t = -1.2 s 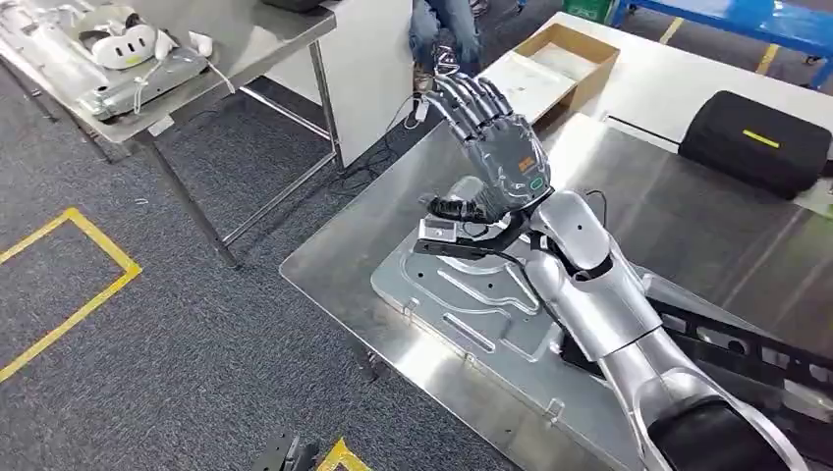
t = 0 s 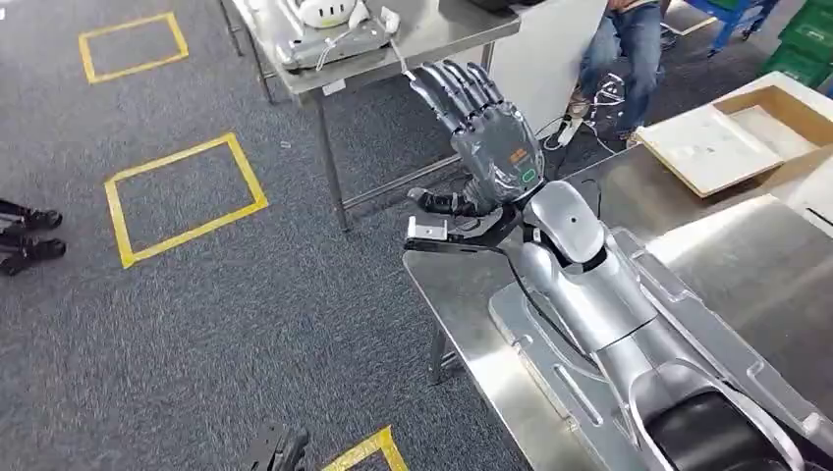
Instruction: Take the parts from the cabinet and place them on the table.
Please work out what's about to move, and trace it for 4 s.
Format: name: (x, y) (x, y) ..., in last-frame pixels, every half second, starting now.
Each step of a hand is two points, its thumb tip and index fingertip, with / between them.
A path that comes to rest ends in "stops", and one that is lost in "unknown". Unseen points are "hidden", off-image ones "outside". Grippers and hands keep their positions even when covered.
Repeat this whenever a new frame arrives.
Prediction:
right robot hand: (410, 193)/(410, 82) (405, 197)/(406, 88) (404, 199)/(405, 93) (408, 200)/(410, 94) (413, 201)/(414, 96) (419, 212)/(422, 111) (422, 217)/(423, 117) stops

